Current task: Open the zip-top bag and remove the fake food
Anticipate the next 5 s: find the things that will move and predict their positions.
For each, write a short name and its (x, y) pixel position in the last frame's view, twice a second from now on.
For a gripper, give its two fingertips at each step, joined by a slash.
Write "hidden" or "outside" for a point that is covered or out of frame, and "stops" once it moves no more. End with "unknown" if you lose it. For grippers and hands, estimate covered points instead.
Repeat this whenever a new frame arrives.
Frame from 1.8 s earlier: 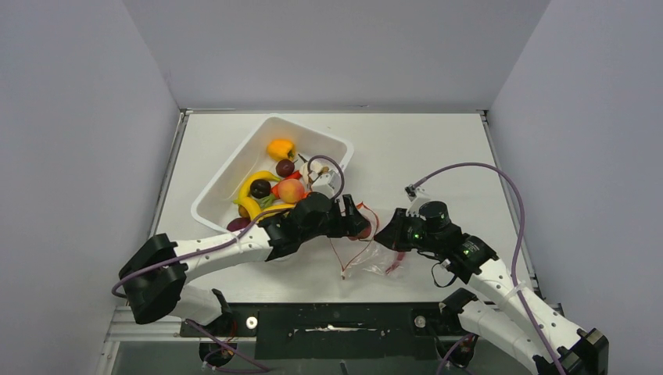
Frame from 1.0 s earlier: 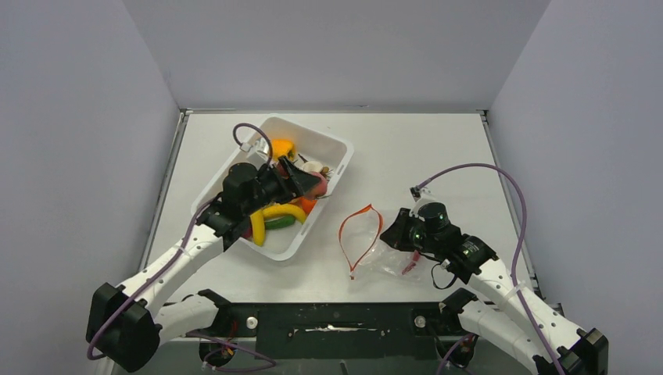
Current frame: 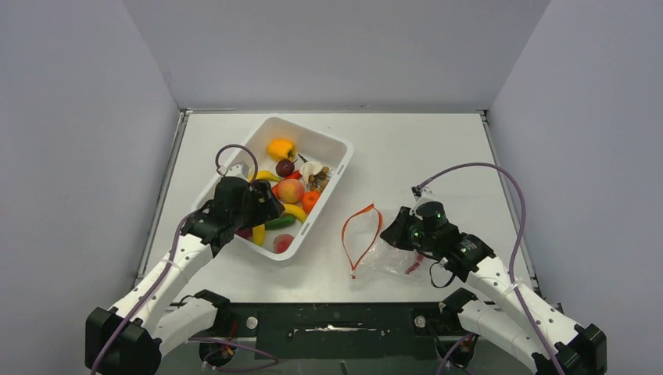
red chili pepper: (418, 259) (412, 259) (402, 260) (397, 261) (415, 260) (415, 256) (410, 248) (404, 240) (403, 239) (399, 240) (386, 243)
robot's left gripper: (261, 215)/(282, 208) (299, 199)/(313, 197) (350, 224)/(358, 225) (365, 240)/(374, 241) (364, 245)/(374, 245) (364, 245)/(373, 245) (369, 244)/(380, 244) (377, 259)/(388, 259) (384, 261)/(392, 262) (382, 262)/(383, 262) (364, 264)/(364, 264)
robot's right gripper: (382, 235)/(383, 235) (381, 232)/(382, 232) (381, 228)/(382, 229) (378, 223)/(379, 223) (392, 228)/(406, 232) (426, 245)/(429, 247) (415, 251)/(417, 253) (406, 254)/(406, 255) (404, 254)/(405, 255) (406, 256)/(407, 256) (411, 256)/(411, 257)

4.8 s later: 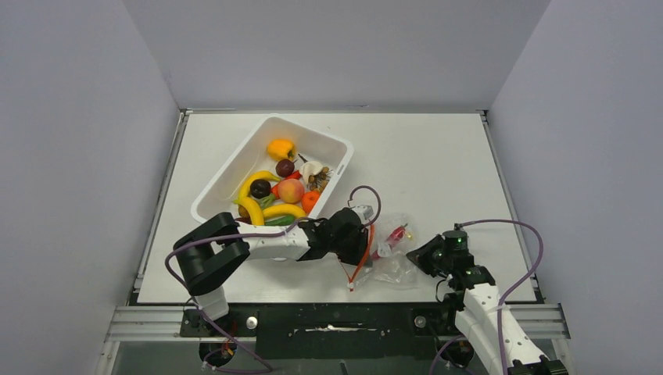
clear zip-top bag with orange zipper: (382, 253) (373, 258) (371, 257) (366, 250) (365, 248) (362, 239) (360, 229) (361, 224) (364, 222) (367, 220) (384, 216)
red chili pepper: (391, 241) (377, 247) (377, 240) (373, 235) (377, 232) (374, 226) (371, 221) (369, 222) (369, 219) (370, 216) (368, 227)
robot's left gripper: (370, 263)/(370, 263) (355, 267)/(355, 267) (356, 260)/(356, 261) (354, 256)/(354, 256) (354, 255)/(355, 255) (354, 249)/(355, 249) (353, 243)/(353, 243) (350, 245)/(350, 245) (356, 239)/(356, 239) (353, 239)/(354, 239) (345, 247)/(345, 247)
robot's right gripper: (409, 256)/(410, 257) (411, 246)/(413, 248) (393, 225)/(403, 231) (384, 242)/(389, 245) (391, 242)/(394, 244) (374, 222)/(385, 222) (351, 233)/(365, 231) (370, 231)/(370, 231) (365, 236)/(365, 236) (376, 234)/(376, 234) (397, 232)/(397, 232)

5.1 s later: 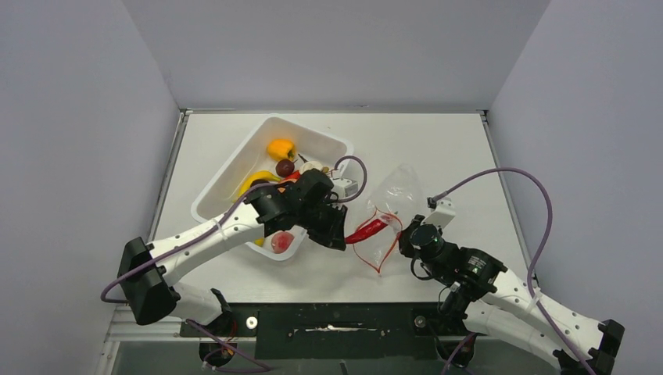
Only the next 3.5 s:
clear zip-top bag with orange zipper: (388, 215) (401, 214) (405, 223) (409, 232) (405, 244) (399, 249) stops
red chili pepper: (368, 230) (362, 219) (365, 229) (358, 229) (303, 175) (273, 191) stops
robot's left gripper: (343, 246)/(344, 246) (335, 239)/(336, 239) (335, 243)/(336, 244) (336, 253)/(337, 254) (297, 206)/(298, 206) (262, 209)/(276, 203) (242, 197)/(262, 187) (203, 174)/(226, 160)
robot's right gripper: (400, 234)/(400, 234) (402, 236)/(402, 236) (394, 226)/(394, 226) (403, 227)/(403, 227) (404, 234)/(404, 234) (394, 236)/(394, 236) (384, 221)/(403, 223) (415, 187)/(450, 190)

